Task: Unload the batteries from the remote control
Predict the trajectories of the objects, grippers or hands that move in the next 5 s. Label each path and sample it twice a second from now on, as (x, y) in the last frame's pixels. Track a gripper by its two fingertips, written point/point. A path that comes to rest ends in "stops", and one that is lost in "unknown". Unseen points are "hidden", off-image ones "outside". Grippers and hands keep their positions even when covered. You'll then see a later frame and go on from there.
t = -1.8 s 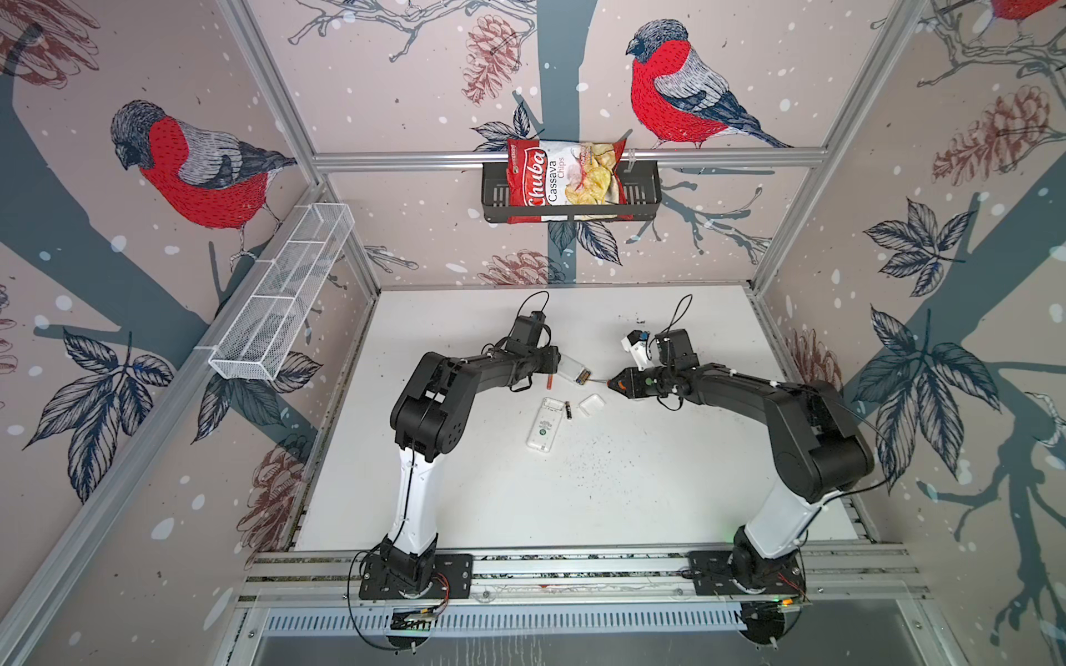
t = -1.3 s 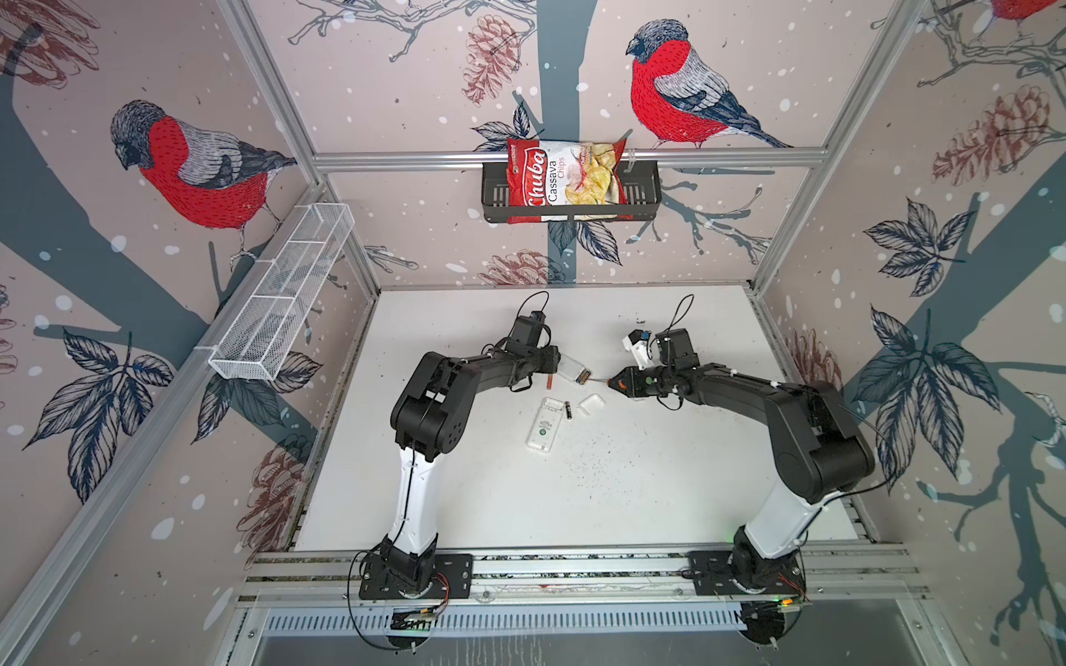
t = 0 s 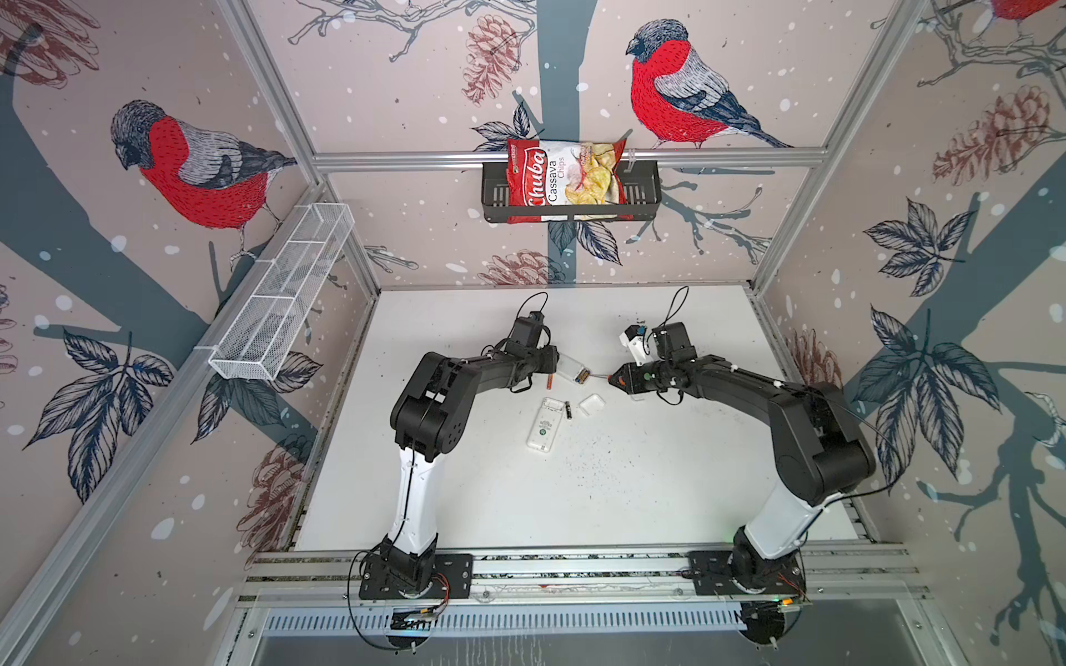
orange and black screwdriver: (613, 380) (610, 385) (609, 384) (604, 378) (611, 374) (621, 373) (636, 381) (624, 386) (617, 392) (618, 393) (626, 393)
small brown battery: (583, 376) (583, 376) (583, 375) (579, 371) (566, 382) (555, 391) stops
robot's left gripper: (543, 357)/(559, 358) (543, 356)/(559, 357) (543, 356)/(559, 357) (544, 357)/(559, 358) (544, 357)/(559, 357) (536, 358)/(566, 359) (521, 364)/(555, 365) (516, 369)/(550, 368) (514, 369)/(547, 367) (510, 365)/(544, 363) (506, 364)/(541, 361)
robot's right gripper: (609, 381)/(614, 381) (603, 386)/(608, 385) (602, 386)/(608, 385) (595, 382)/(601, 381) (596, 379)/(602, 378) (615, 374)/(621, 373) (631, 377)/(637, 377) (617, 384)/(624, 383) (608, 391)/(623, 389) stops

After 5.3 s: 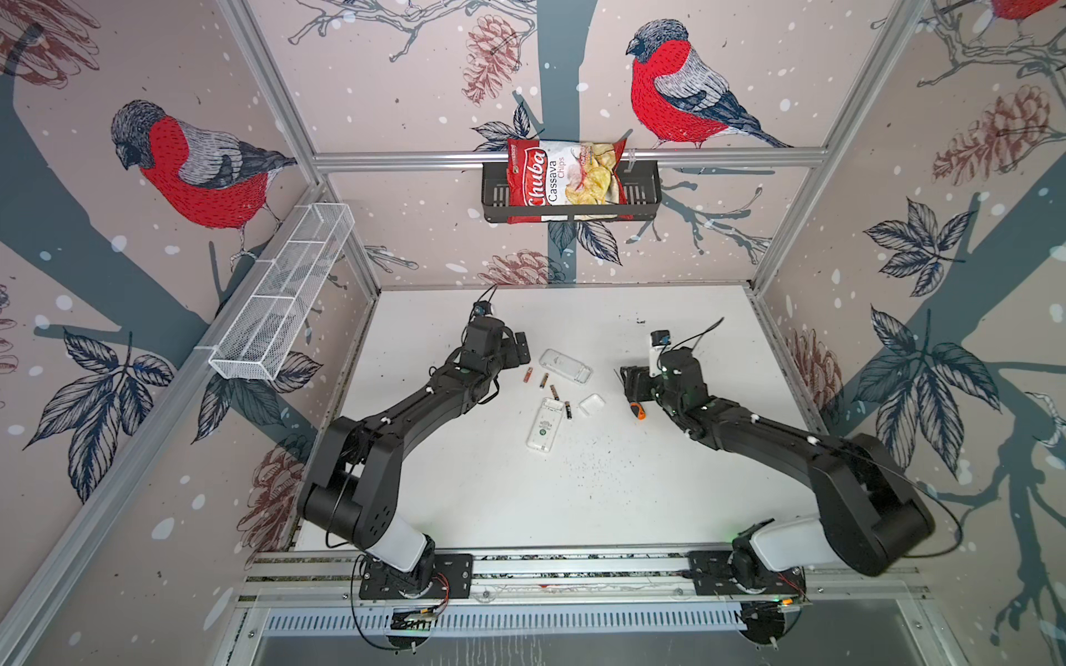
robot's left gripper: (487, 345)/(524, 339) (406, 352)/(445, 341) (395, 362)/(433, 352) (393, 367)/(433, 360) (396, 359)/(437, 356) (421, 384)/(460, 384) (416, 372)/(456, 371) stops
robot's right gripper: (621, 370)/(649, 368) (672, 370)/(715, 373) (708, 385)/(754, 394) (716, 374)/(761, 388) (715, 375)/(760, 389) (716, 372)/(761, 386) (711, 365)/(754, 376) stops

